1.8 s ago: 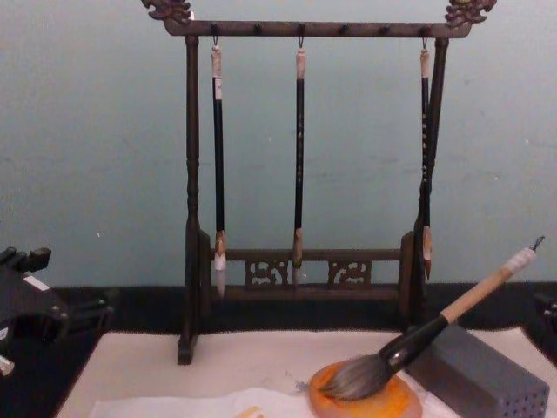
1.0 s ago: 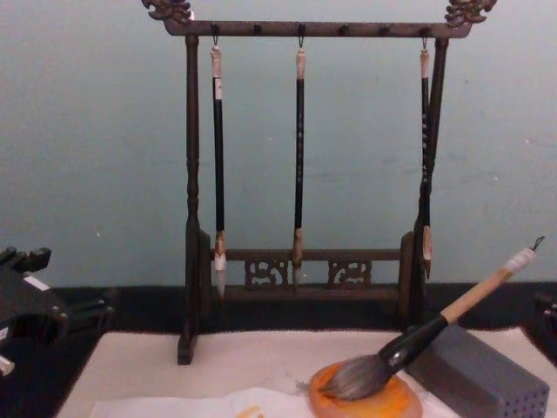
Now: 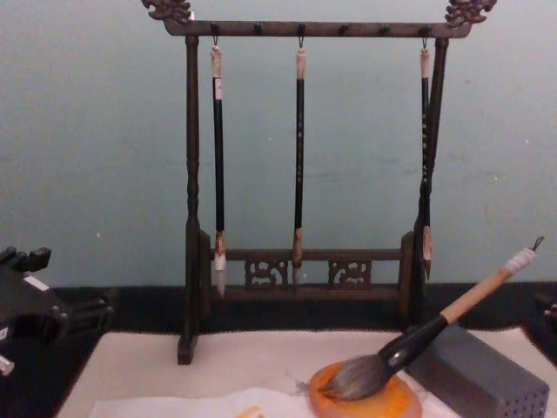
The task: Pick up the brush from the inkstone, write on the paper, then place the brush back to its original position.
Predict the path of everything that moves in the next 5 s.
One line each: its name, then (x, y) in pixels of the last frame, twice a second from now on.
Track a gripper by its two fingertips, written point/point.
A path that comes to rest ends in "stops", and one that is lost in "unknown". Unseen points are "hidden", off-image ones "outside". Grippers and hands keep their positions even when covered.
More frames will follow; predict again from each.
robot's right gripper: (538, 296)/outside (535, 293)/outside (514, 276)/outside (498, 263)/(543, 302) (490, 249)/(523, 300) (479, 255)/(511, 307) (467, 252)/(501, 303) (462, 251)/(495, 301) (457, 247)/(490, 296) (458, 249)/(489, 295) (465, 261)/(481, 285)

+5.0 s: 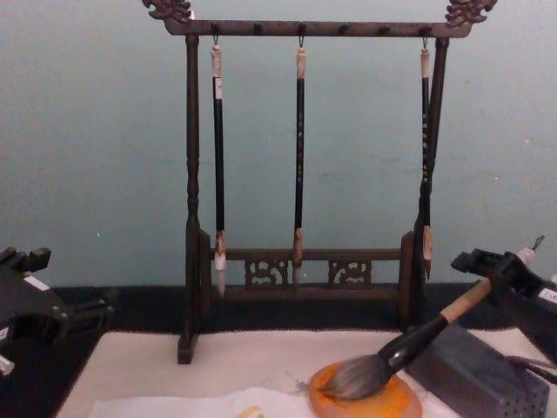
large calligraphy brush with wooden handle: (428, 326) (427, 318) (426, 311) (418, 287) (406, 250) (366, 246) (320, 250) (273, 269) (237, 307) (221, 331) (225, 341)
robot's right gripper: (465, 261)/(481, 285) (472, 269)/(478, 278) (471, 266)/(477, 275) (463, 214)/(469, 223) (429, 169)/(438, 173) (390, 151)/(400, 151) (323, 147)/(334, 146) (264, 176)/(275, 173) (211, 223)/(223, 219) (193, 247)/(205, 243) (203, 261)/(215, 257)

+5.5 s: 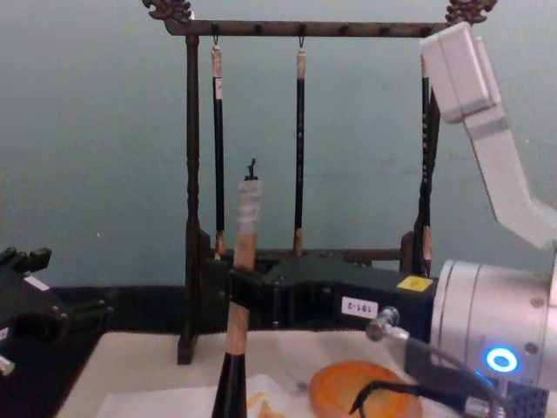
large calligraphy brush with wooden handle: (236, 347) (238, 340) (238, 334) (245, 329) (256, 324) (268, 318) (281, 292) (319, 250) (376, 238) (413, 259) (422, 282)
robot's right gripper: (213, 264)/(224, 259) (217, 258)/(228, 253) (211, 252)/(223, 246) (220, 246)/(231, 241) (234, 242)/(245, 237) (245, 236)/(256, 232) (253, 218)/(264, 214) (308, 157)/(319, 156) (394, 149)/(403, 152) (447, 188)/(455, 194) (461, 218)/(468, 226)

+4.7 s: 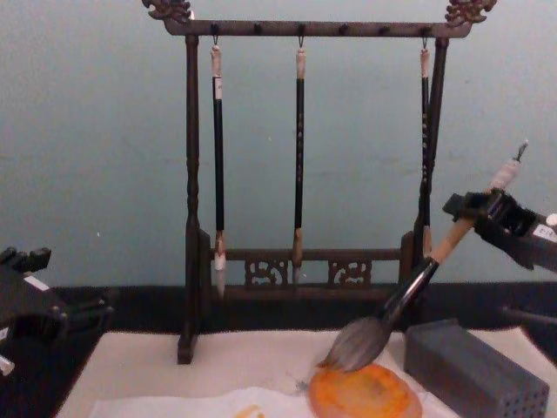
large calligraphy brush with wooden handle: (422, 269) (421, 290) (425, 298) (428, 306) (431, 312) (435, 314) (438, 315) (437, 315) (434, 317) (425, 323) (423, 324)
robot's right gripper: (457, 202)/(465, 209) (460, 227)/(467, 235) (462, 244)/(468, 252) (468, 251)/(473, 260) (475, 256)/(481, 265) (479, 258)/(485, 267) (479, 261)/(486, 269) (478, 258)/(484, 267) (478, 258)/(485, 267) (468, 247)/(490, 278) (462, 238)/(498, 287)

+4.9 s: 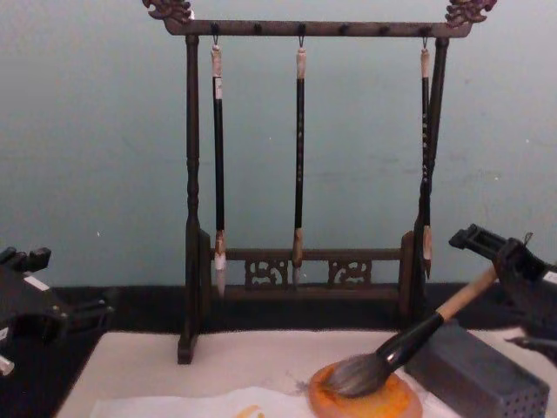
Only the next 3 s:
robot's right gripper: (463, 239)/(497, 286) (464, 242)/(500, 290) (481, 251)/(521, 300) (506, 252)/outside (492, 288)/outside stops

